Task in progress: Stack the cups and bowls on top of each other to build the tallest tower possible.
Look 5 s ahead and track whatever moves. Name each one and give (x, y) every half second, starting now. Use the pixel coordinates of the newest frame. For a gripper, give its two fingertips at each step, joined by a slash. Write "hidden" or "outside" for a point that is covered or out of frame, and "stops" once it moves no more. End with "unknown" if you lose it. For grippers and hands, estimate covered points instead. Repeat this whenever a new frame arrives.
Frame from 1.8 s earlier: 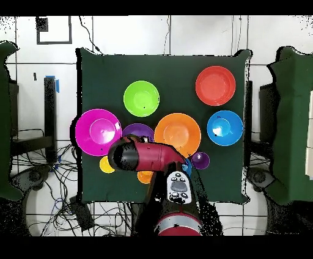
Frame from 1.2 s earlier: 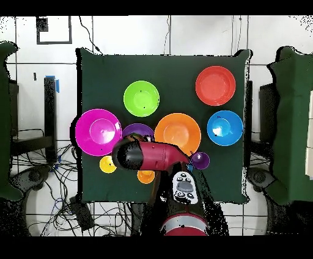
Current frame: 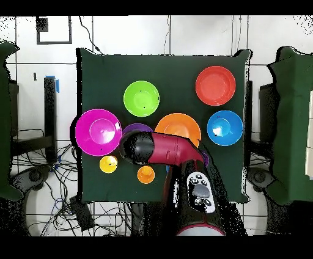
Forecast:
purple bowl: (138, 143) (138, 143) (138, 143) (138, 143) (138, 143) (138, 143) (138, 143) (137, 143) (136, 144) (135, 141) (135, 136)
gripper: (140, 143)/(150, 144) (142, 134)/(152, 134) (142, 131)/(152, 131) (142, 134)/(151, 134) (146, 132)/(155, 133) (152, 131)/(161, 131) (150, 132)/(159, 132) (147, 135)/(156, 135) (147, 134)/(156, 134) (148, 132)/(157, 132) (153, 130)/(156, 130)

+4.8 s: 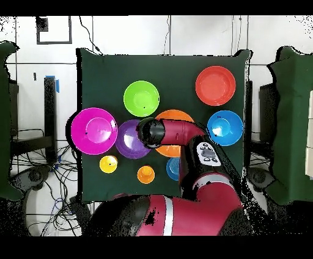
large orange bowl: (175, 133) (175, 136) (175, 136) (176, 134) (178, 132) (179, 132) (179, 131) (178, 129) (177, 128) (178, 124) (178, 123)
gripper: (149, 131)/(157, 131) (153, 130)/(156, 129) (153, 130)/(156, 129) (154, 129)/(156, 129) (156, 125)/(158, 125) (159, 124)/(160, 124) (158, 124)/(159, 124) (158, 121)/(159, 121) (158, 118)/(159, 118) (159, 115)/(160, 115) (160, 112)/(160, 112)

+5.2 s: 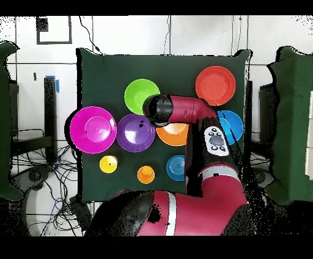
large orange bowl: (178, 122) (178, 119) (178, 115) (179, 111) (179, 107) (179, 105) (179, 102) (178, 97) (178, 91) (177, 87) (177, 85)
gripper: (160, 110)/(161, 110) (160, 106)/(161, 106) (161, 102)/(161, 102) (161, 97)/(162, 97) (161, 95)/(162, 95) (161, 93)/(162, 93) (160, 91)/(161, 91) (159, 86)/(160, 86) (158, 80)/(158, 80) (157, 77)/(158, 77) (156, 74)/(157, 74)

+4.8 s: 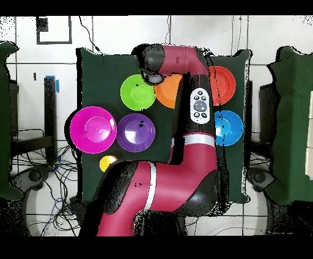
gripper: (156, 75)/(157, 75) (155, 75)/(156, 75) (155, 75)/(156, 75) (155, 75)/(156, 75) (155, 75)/(156, 75) (152, 75)/(158, 75) (148, 77)/(157, 76) (148, 77)/(157, 77) (148, 77)/(157, 76) (147, 71)/(156, 70) (144, 64)/(154, 63)

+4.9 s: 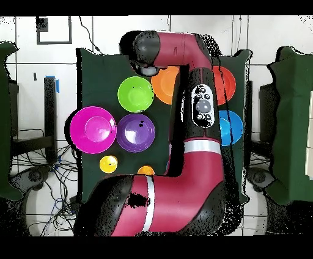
gripper: (145, 65)/(155, 64) (140, 72)/(151, 71) (144, 90)/(155, 89) (151, 99)/(162, 99) (148, 101)/(159, 100) (146, 102)/(156, 101) (147, 102)/(157, 101) (150, 106)/(160, 106) (152, 107)/(162, 106) (151, 107)/(160, 106) (149, 109)/(159, 109)

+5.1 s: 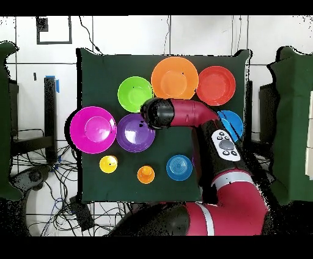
gripper: (149, 110)/(158, 109) (149, 112)/(155, 112) (148, 111)/(148, 111) (147, 111)/(147, 111) (146, 111)/(149, 110) (144, 110)/(153, 108) (144, 108)/(154, 106) (148, 112)/(158, 110) (152, 121)/(161, 120) (150, 125)/(159, 124) (149, 128)/(158, 126)

